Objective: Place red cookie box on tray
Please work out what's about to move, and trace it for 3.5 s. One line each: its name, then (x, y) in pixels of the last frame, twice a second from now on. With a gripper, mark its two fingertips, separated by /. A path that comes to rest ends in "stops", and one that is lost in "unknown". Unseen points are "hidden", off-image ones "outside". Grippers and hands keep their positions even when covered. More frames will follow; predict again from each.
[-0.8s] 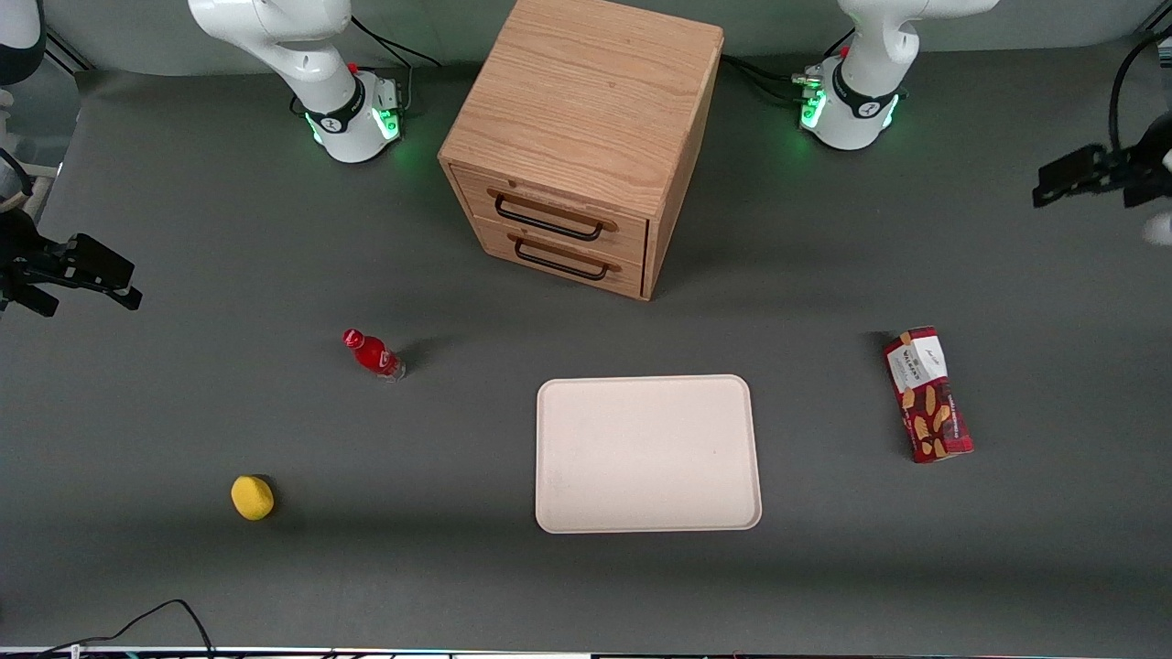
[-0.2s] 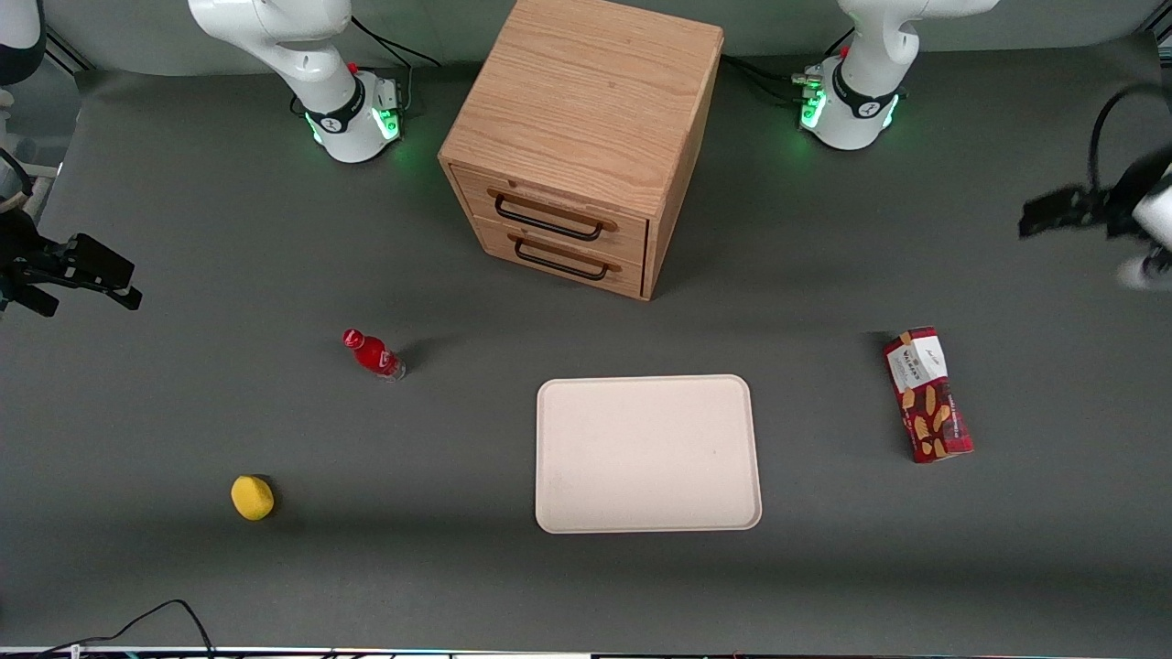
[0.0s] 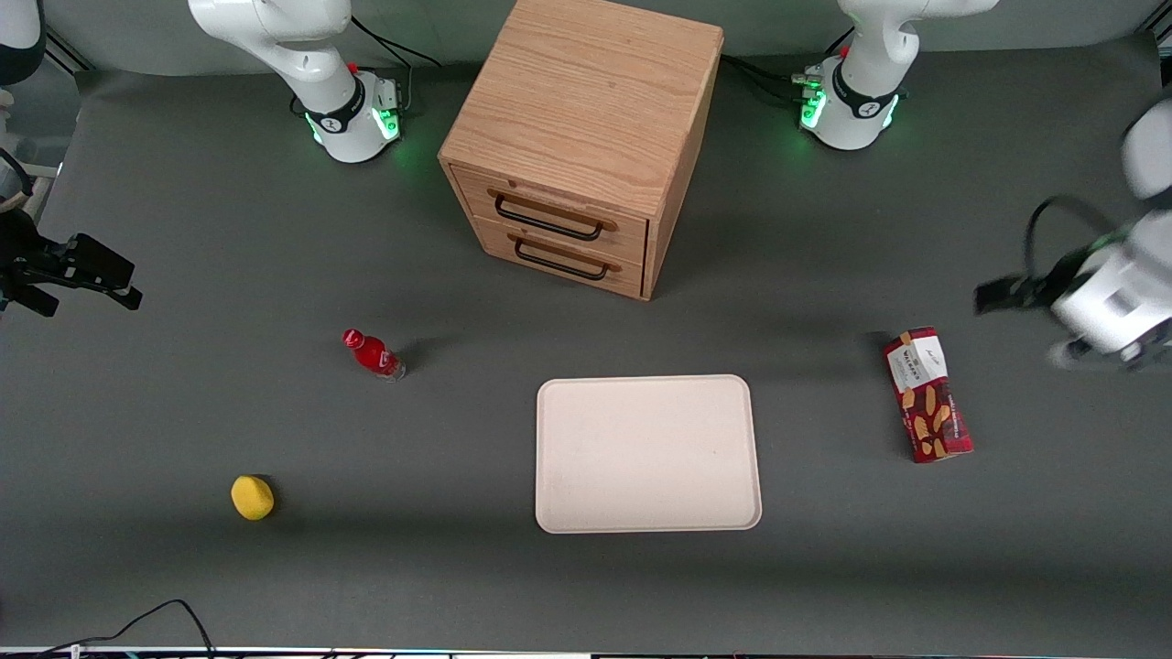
red cookie box: (927, 395) (927, 395) (932, 395) (969, 369) (890, 327) (782, 407) (736, 445) (736, 445)
gripper: (979, 307)/(1048, 308) (907, 389)/(959, 393) (920, 398)/(937, 400) (963, 374)/(971, 374) (894, 328)/(903, 328) (737, 432)/(744, 431) (728, 452)/(758, 452) (828, 370)/(894, 369)

